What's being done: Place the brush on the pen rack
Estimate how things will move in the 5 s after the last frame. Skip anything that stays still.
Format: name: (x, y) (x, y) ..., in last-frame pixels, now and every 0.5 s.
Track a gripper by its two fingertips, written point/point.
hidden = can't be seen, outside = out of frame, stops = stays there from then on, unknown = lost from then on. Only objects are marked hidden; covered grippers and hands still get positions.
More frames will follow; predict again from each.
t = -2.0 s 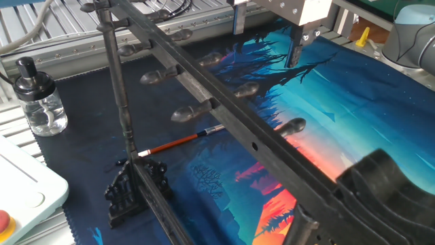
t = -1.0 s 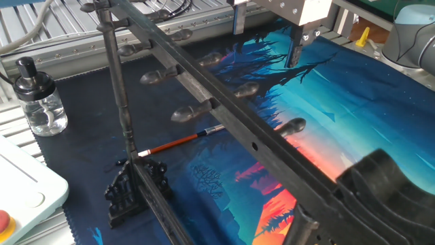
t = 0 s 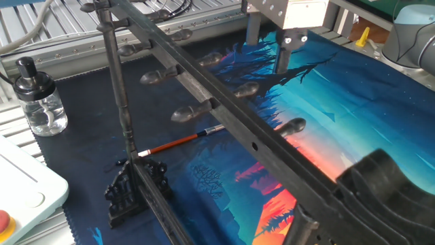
robot gripper: (251, 44)/(281, 73) (245, 50)/(263, 69) (241, 57)/(250, 68) (238, 66)/(243, 73) (242, 70)/(248, 75) (236, 68)/(243, 73) (234, 68)/(240, 73) (231, 68)/(237, 73) (225, 68)/(231, 73) (207, 72)/(213, 78) (181, 109)/(188, 115)

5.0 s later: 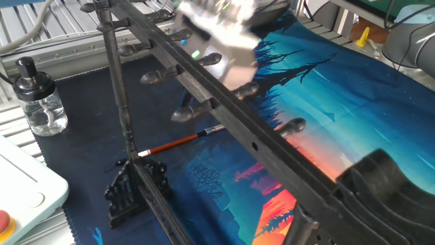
red-brown calligraphy brush: (174, 144) (174, 144) (174, 144) (174, 144) (174, 144) (174, 144) (174, 144) (174, 143) (174, 143) (173, 142) (179, 127)
robot gripper: (181, 109)/(188, 115) (167, 119)/(174, 126) (164, 129)/(171, 137) (162, 138)/(169, 148) (160, 140)/(167, 149) (163, 142)/(169, 151) (167, 142)/(173, 151) (168, 141)/(175, 150) (169, 142)/(174, 148) (169, 142)/(173, 146) (173, 128)/(177, 132)

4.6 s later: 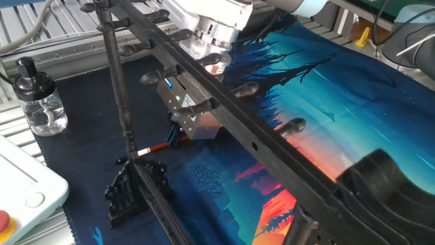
red-brown calligraphy brush: (173, 142) (180, 124) (187, 105) (195, 88) (215, 62) (240, 47) (253, 42) (263, 39) (262, 33) (264, 17) (258, 20)
robot gripper: (169, 142)/(173, 146) (174, 124)/(178, 128) (180, 106)/(184, 110) (187, 88)/(192, 93) (206, 61)/(212, 66) (224, 47)/(233, 52) (246, 41)/(257, 46) (263, 36)/(277, 40) (262, 32)/(277, 37) (267, 19)/(283, 26) (263, 21)/(278, 29)

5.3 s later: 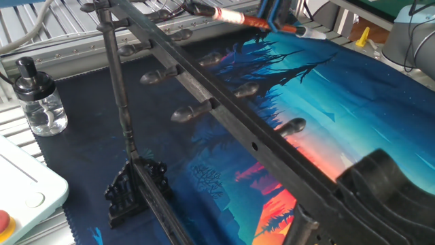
red-brown calligraphy brush: (255, 22) (266, 9) (256, 24) (262, 26) (264, 27) (262, 33) (259, 39) (254, 46) (188, 131) (179, 153) (182, 156)
robot gripper: (260, 22)/(275, 31) (266, 10)/(281, 21) (259, 24)/(274, 31) (266, 26)/(281, 33) (267, 27)/(283, 34) (263, 31)/(278, 37) (258, 38)/(273, 43) (251, 44)/(267, 49) (245, 57)/(265, 60) (232, 65)/(265, 68) (244, 91)/(266, 97)

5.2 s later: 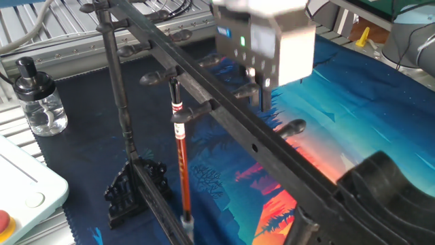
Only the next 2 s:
red-brown calligraphy brush: (182, 157) (173, 146) (177, 151) (172, 145) (173, 146)
robot gripper: (251, 103)/(266, 111) (237, 98)/(257, 111) (216, 94)/(240, 111) (207, 94)/(232, 113) (205, 98)/(231, 118)

